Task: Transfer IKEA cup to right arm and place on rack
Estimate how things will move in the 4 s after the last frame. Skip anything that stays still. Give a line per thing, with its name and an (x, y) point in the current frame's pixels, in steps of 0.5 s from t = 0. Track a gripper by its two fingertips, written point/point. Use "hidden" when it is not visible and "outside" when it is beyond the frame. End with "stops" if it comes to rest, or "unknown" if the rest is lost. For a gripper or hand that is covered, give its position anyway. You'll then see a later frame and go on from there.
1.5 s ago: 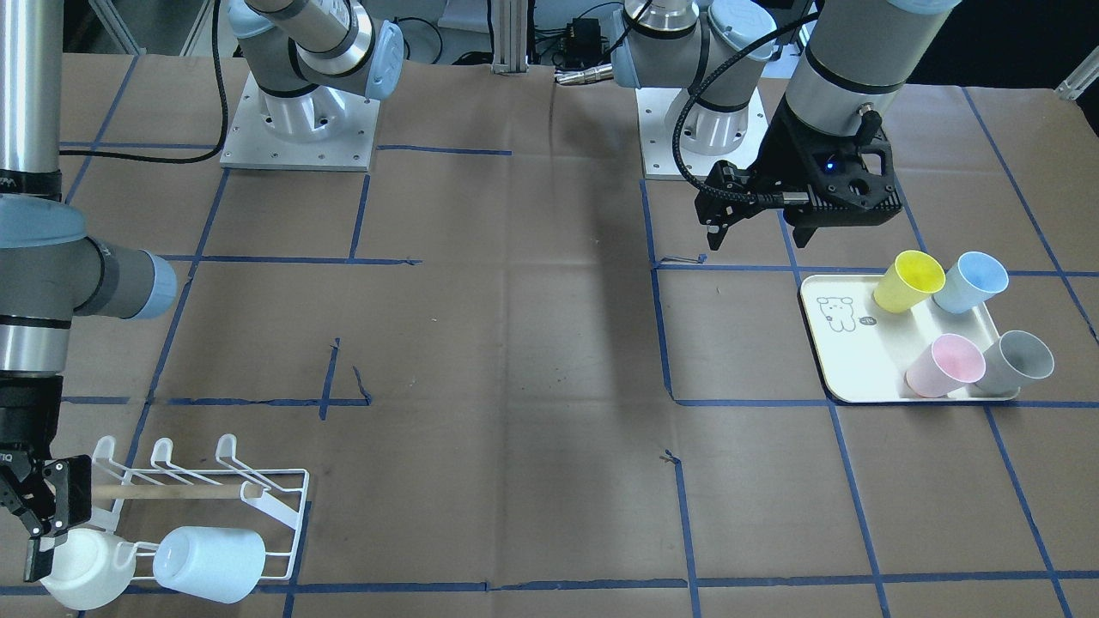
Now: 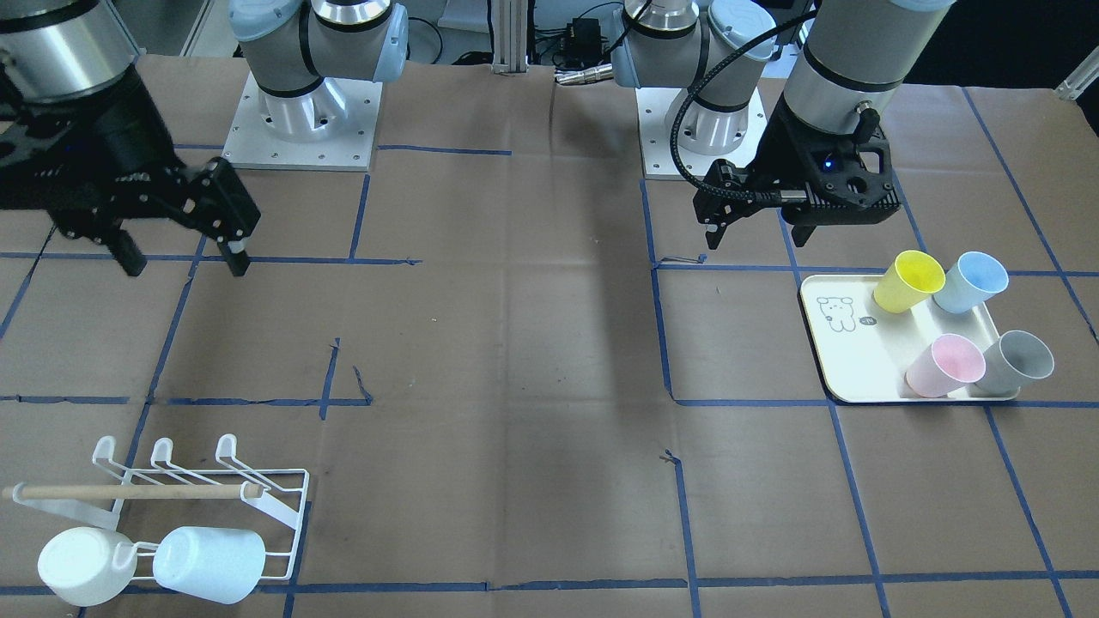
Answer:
robot's right gripper: (239, 272)/(144, 273) (300, 157)/(206, 157) (310, 170)/(219, 170) (317, 197)/(228, 197) stops

